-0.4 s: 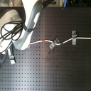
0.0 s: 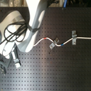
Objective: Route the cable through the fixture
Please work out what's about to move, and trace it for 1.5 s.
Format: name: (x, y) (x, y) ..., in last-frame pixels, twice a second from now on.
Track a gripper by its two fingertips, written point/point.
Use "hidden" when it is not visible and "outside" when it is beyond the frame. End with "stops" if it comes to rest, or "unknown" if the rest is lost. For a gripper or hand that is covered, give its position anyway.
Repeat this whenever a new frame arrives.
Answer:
robot gripper: (17, 45)/(16, 46) (20, 43)/(19, 45) (20, 43)/(19, 45) (19, 42)/(19, 44)

